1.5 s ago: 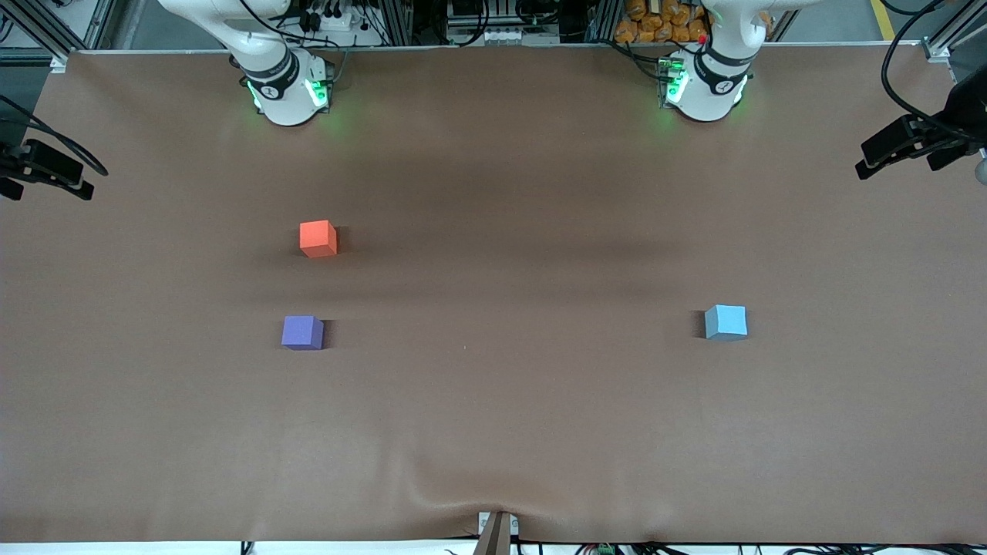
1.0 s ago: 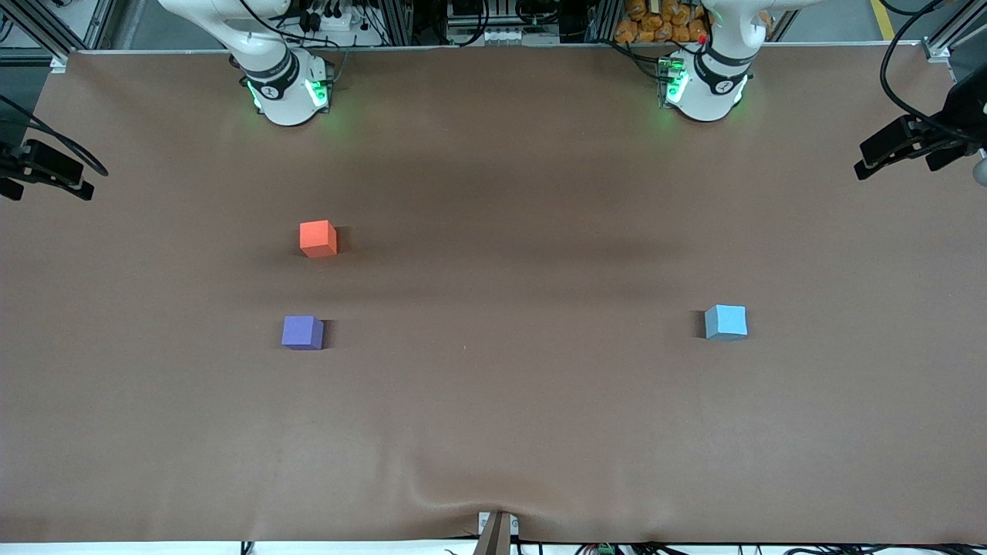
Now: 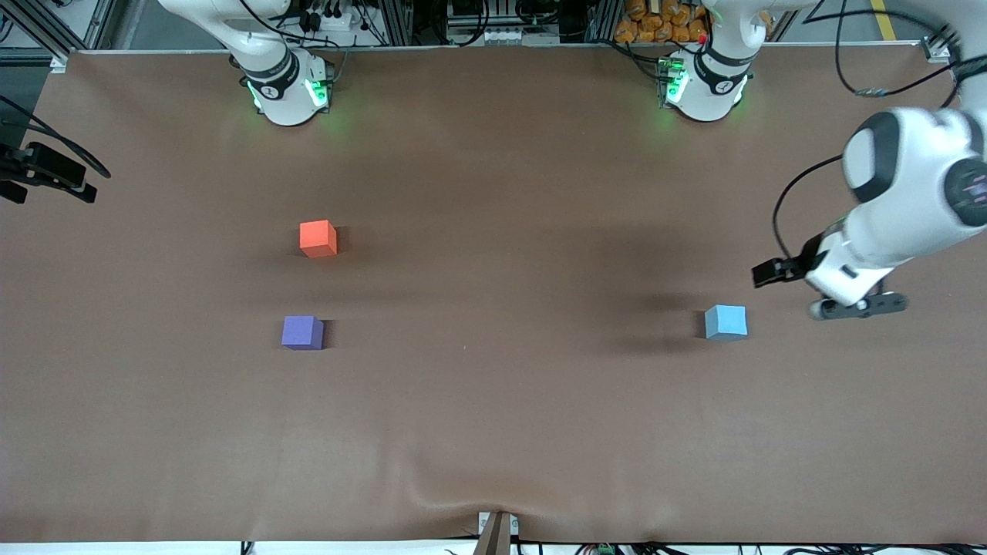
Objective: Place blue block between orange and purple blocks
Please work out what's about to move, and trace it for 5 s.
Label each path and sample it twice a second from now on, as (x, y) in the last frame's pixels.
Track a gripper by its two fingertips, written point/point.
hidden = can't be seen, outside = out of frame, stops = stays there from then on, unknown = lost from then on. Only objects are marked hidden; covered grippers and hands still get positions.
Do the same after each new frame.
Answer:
blue block: (726, 322) (726, 322) (726, 322) (726, 322) (701, 323) (626, 315) hidden hidden hidden (475, 264) (475, 264)
robot's left gripper: (759, 283)/(807, 277) (725, 308)/(768, 305) (718, 315)/(760, 313) (709, 324)/(748, 323) (699, 323)/(724, 324) (615, 317)/(639, 319) (508, 282)/(532, 285) (460, 259)/(482, 262) (451, 265)/(490, 268) (523, 286)/(573, 278) (708, 300)/(764, 283)
robot's right gripper: (27, 197)/(92, 197) (27, 198)/(92, 197) (27, 198)/(92, 197) (28, 199)/(92, 198) (29, 199)/(93, 198) (29, 199)/(93, 198) (29, 199)/(93, 198) (45, 207)/(106, 205) (135, 254)/(185, 248) (237, 284)/(284, 272) (374, 291)/(414, 274)

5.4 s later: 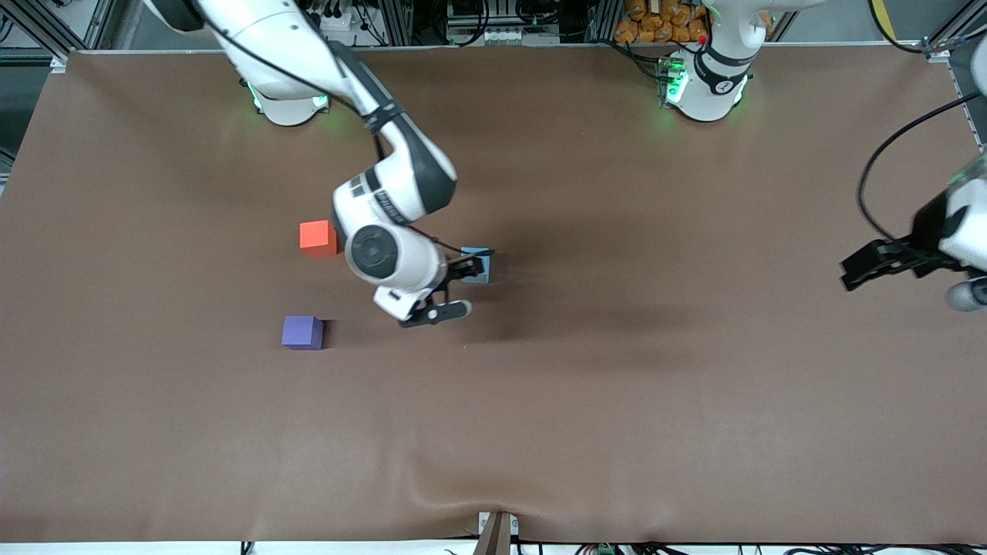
blue block: (475, 264) (475, 266) (472, 272) (462, 281) (406, 285) (350, 289) (306, 292) stops
robot's left gripper: (847, 286)/(910, 273) (869, 254)/(934, 241) (861, 243)/(925, 231) (864, 241)/(928, 230) (866, 239)/(931, 228) (875, 239)/(938, 226) (875, 231)/(939, 218) stops
robot's right gripper: (432, 281)/(473, 272) (456, 260)/(495, 257) (458, 261)/(496, 259) (455, 273)/(478, 273) (365, 299)/(389, 300) (292, 299)/(316, 297) (292, 288)/(314, 285) (293, 285)/(315, 282) (286, 284)/(319, 280) (230, 294)/(274, 291) (119, 240)/(165, 238)

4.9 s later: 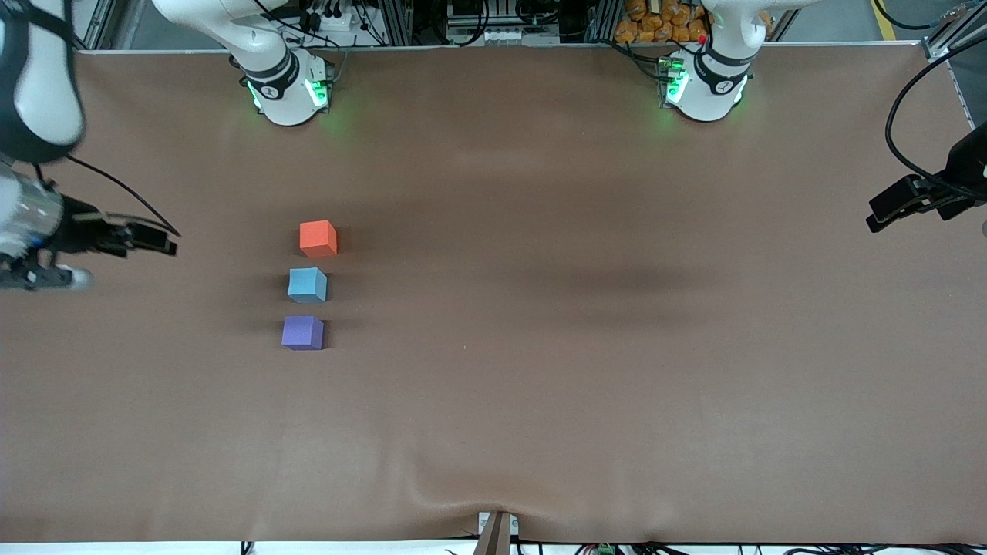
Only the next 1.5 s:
robot's left gripper: (873, 227)/(938, 215) (853, 225)/(918, 216) (844, 224)/(910, 216) (844, 208)/(911, 201)
robot's right gripper: (127, 251)/(173, 249) (95, 205)/(150, 204) (44, 170)/(104, 171) (43, 162)/(104, 162)

